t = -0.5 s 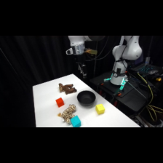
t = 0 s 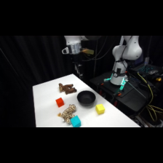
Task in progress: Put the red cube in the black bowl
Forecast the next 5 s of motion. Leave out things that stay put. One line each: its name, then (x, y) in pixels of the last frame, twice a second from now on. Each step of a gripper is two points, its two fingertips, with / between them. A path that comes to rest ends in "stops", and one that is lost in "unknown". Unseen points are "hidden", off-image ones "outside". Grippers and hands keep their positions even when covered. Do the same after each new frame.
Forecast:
red cube: (60, 102) (60, 102) (60, 102) (60, 102) (60, 102) (60, 102) (59, 103) (58, 104) (59, 100) (67, 94) (76, 88)
robot gripper: (81, 78)/(77, 73) (71, 83)/(67, 77) (61, 87)/(58, 81) (58, 92)/(55, 86) (57, 97)/(55, 91) (60, 101)/(57, 96) (62, 104)/(59, 99) (61, 105)/(58, 101) (62, 102)/(60, 97) (71, 96)/(68, 92) (80, 90)/(77, 86)

